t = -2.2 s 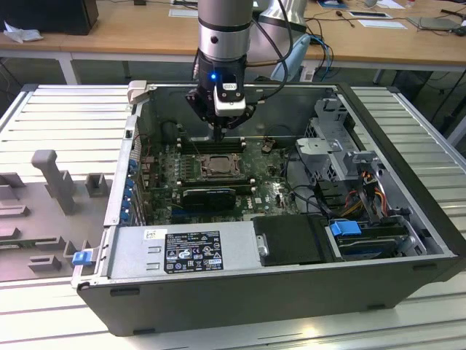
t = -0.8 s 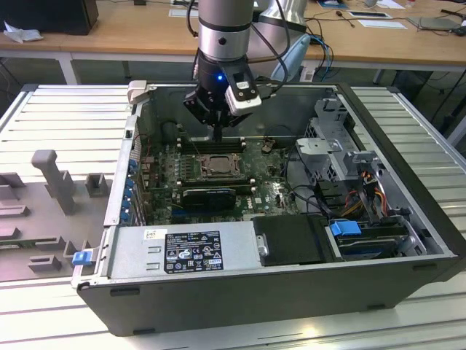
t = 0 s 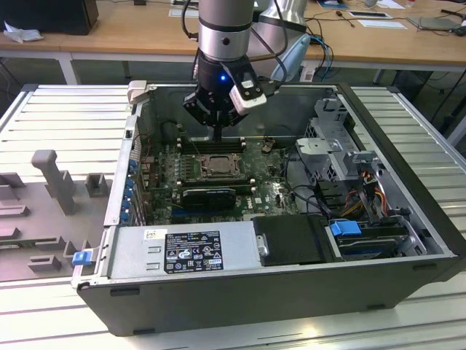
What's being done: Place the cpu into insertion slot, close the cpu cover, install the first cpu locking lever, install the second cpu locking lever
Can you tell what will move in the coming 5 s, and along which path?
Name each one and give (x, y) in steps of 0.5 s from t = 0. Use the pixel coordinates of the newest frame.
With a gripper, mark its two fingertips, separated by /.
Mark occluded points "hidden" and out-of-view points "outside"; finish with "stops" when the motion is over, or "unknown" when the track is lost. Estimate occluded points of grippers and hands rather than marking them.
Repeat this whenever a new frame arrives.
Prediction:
gripper: (217, 141)/(217, 141) (217, 141)/(217, 141) (217, 141)/(217, 141) (217, 141)/(216, 141) (216, 141)/(216, 141) (216, 141)/(216, 141) (216, 141)/(216, 141) (216, 141)/(216, 141) (215, 141)/(215, 141) (210, 142)/(210, 142) (207, 143)/(207, 143)

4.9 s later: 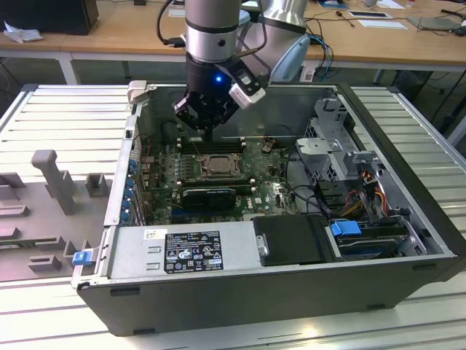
metal cpu locking lever: (193, 144) (193, 144) (193, 144) (193, 144) (193, 144) (197, 144) (204, 146) (216, 149) stops
gripper: (207, 142)/(207, 142) (207, 144)/(207, 144) (199, 145)/(199, 145) (189, 146)/(188, 146) (181, 144)/(181, 144) (182, 139)/(182, 139) (196, 140)/(196, 140) (208, 141)/(208, 141) (210, 142)/(210, 142) (214, 144)/(214, 144) (218, 144)/(218, 144)

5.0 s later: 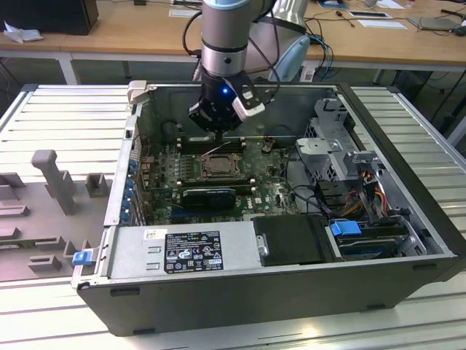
gripper: (218, 144)/(218, 144) (220, 146)/(220, 146) (222, 147)/(221, 147) (223, 148)/(222, 148) (224, 149)/(224, 149) (225, 151)/(225, 151) (225, 152)/(225, 152) (225, 153)/(225, 153) (225, 154)/(225, 154) (225, 153)/(225, 153) (226, 147)/(225, 147)

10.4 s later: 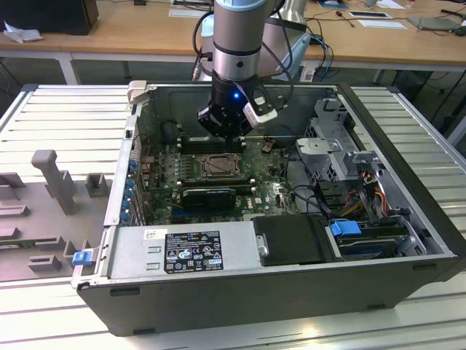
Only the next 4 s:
gripper: (228, 150)/(228, 150) (228, 148)/(228, 148) (228, 148)/(228, 148) (229, 151)/(229, 151) (229, 155)/(229, 155) (230, 158)/(229, 158) (230, 160)/(229, 160) (229, 160)/(229, 160) (228, 164)/(228, 164)

